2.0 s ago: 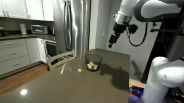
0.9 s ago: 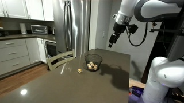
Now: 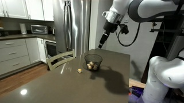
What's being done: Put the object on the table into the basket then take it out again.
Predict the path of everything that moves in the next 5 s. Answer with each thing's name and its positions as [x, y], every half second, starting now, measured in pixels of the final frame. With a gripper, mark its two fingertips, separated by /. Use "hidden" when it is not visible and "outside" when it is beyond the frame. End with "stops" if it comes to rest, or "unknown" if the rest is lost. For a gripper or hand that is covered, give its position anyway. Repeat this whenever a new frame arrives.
gripper: [103, 43]/[99, 48] [93, 50]/[92, 55] [90, 55]/[90, 61] [87, 57]/[87, 63] [85, 57]/[85, 64] [85, 60]/[85, 68] [81, 60]/[80, 67] [80, 60]/[79, 67] [81, 64]/[80, 71] [81, 66]/[80, 74] [80, 68]/[79, 74]

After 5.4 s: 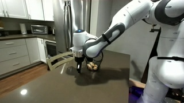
small gold-wrapped ball: [79, 71] [79, 68] [80, 64] [83, 56] [87, 52] [90, 53] [91, 57] [92, 62] [92, 65] stops
gripper: [80, 70]/[79, 72] [79, 70]/[79, 71] [80, 64]/[80, 65] [83, 56]/[83, 57] [87, 52]/[87, 53] [91, 52]/[90, 53] [93, 51]/[92, 53] [95, 50]/[92, 53] [96, 51]/[93, 55] [97, 54]/[94, 57] [98, 56]/[94, 59]

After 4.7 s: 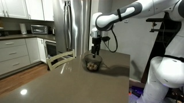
gripper: [98, 55]/[94, 58] [97, 57]/[94, 60] [97, 57]/[93, 61] [97, 59]/[94, 63] [96, 60]/[94, 64] [96, 61]/[94, 65] [96, 62]/[94, 65] [97, 63]/[95, 66] [98, 63]/[95, 67] [97, 63]/[96, 66] [97, 64]/[97, 65]

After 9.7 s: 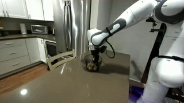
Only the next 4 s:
small gold-wrapped ball: [94, 65] [94, 61] [94, 56] [90, 53] [84, 54] [80, 57] [79, 59] [80, 64] [87, 73]
gripper: [97, 65]/[97, 66] [97, 61]/[97, 62] [96, 56]/[96, 57] [93, 52]/[92, 53] [86, 53]/[86, 54] [82, 56]/[82, 56] [81, 60]/[81, 61] [81, 59]/[80, 62] [81, 57]/[80, 63]

